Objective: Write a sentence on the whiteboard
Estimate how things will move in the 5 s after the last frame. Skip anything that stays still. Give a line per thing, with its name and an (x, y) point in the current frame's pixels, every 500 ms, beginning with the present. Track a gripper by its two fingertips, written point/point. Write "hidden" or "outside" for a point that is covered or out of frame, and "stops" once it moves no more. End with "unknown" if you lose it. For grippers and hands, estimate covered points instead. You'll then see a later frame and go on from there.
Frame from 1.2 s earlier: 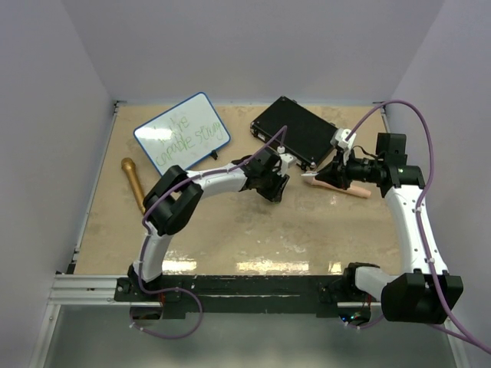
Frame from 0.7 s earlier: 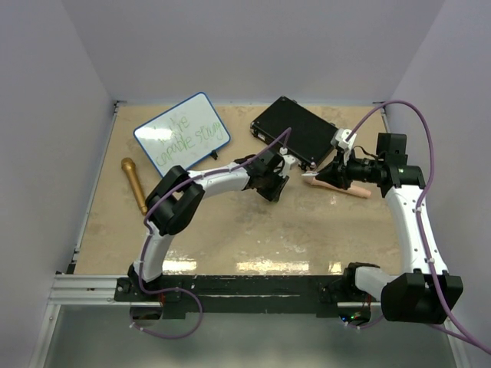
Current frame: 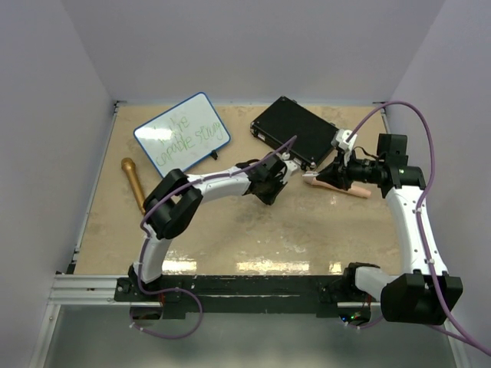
white marker pen: (319, 175) (319, 178) (319, 179) (318, 181) (316, 183) (315, 184) (300, 192) (287, 194) (280, 195) stops
robot's left gripper: (270, 200)/(272, 202) (259, 204)/(260, 207) (255, 200)/(259, 205) (254, 201)/(259, 206) (252, 204)/(255, 206) (255, 205)/(255, 205) (252, 207)/(252, 208) (253, 208)/(253, 209) (255, 207)/(255, 208) (256, 208)/(257, 209) (259, 209)/(259, 210)
robot's right gripper: (318, 176)/(319, 174) (317, 181)/(318, 179) (317, 181)/(317, 180) (317, 182)/(317, 180) (317, 182)/(317, 180) (314, 184)/(314, 183) (300, 193)/(300, 191) (283, 195)/(283, 194) (278, 196)/(278, 195) stops

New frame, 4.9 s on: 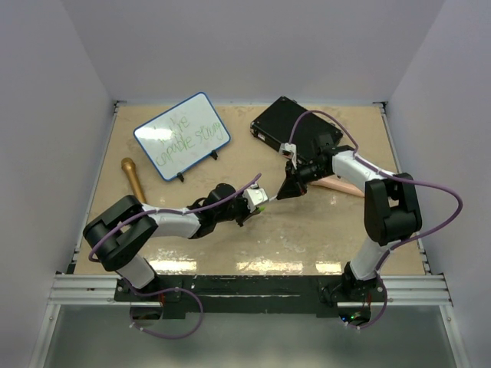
white marker pen: (279, 195) (279, 196) (279, 198) (279, 199) (279, 199) (282, 199) (284, 199) (285, 195) (289, 190) (295, 196) (297, 199)
green marker cap: (259, 209) (260, 208) (261, 208) (261, 208) (262, 208) (266, 207) (270, 205) (272, 200) (274, 195) (278, 196) (279, 197)
robot's left gripper: (259, 209)/(259, 210) (258, 209)/(259, 209) (258, 208)/(259, 209) (258, 209)/(259, 210) (259, 210)/(260, 211) (264, 209)/(264, 210) (270, 206)/(270, 207) (273, 203)/(273, 204) (201, 144)/(225, 161) (177, 171)/(204, 180) (165, 146)/(195, 154)
robot's right gripper: (277, 197)/(278, 196) (278, 198)/(278, 197) (278, 199)/(278, 198) (278, 200)/(278, 199) (278, 201)/(278, 199) (276, 203)/(276, 202) (278, 202)/(278, 201) (281, 198)/(281, 197) (285, 190)/(285, 188) (291, 190)/(299, 175) (315, 143)/(339, 122)

